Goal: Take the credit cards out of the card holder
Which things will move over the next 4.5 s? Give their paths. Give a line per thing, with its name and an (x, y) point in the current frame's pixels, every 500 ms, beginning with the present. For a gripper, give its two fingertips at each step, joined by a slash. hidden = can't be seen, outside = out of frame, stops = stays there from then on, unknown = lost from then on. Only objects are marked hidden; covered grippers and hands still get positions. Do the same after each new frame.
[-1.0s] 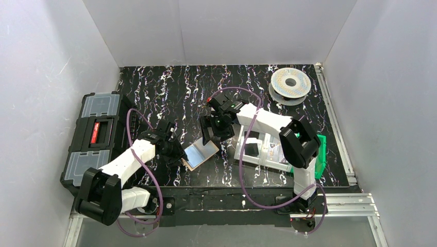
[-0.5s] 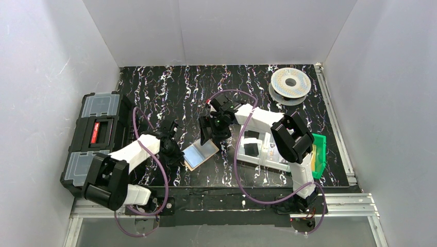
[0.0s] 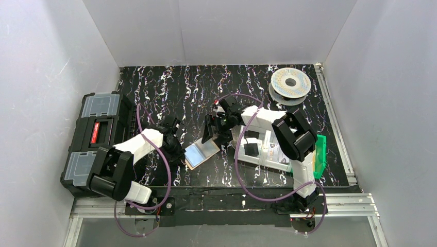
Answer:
left gripper: (186, 159)/(183, 162) (186, 159)/(183, 162) (187, 157)/(184, 160) (188, 155)/(185, 158) (185, 153)/(182, 156) (182, 152)/(179, 155) (179, 151)/(176, 154) (180, 144)/(177, 148) (187, 128)/(181, 133) (195, 111)/(186, 117)
right gripper: (203, 143)/(220, 145) (200, 141)/(216, 149) (196, 142)/(213, 151) (193, 144)/(208, 152) (190, 142)/(206, 151) (187, 143)/(203, 151) (182, 147)/(197, 154) (183, 141)/(198, 148) (198, 126)/(214, 132) (216, 109)/(232, 115)

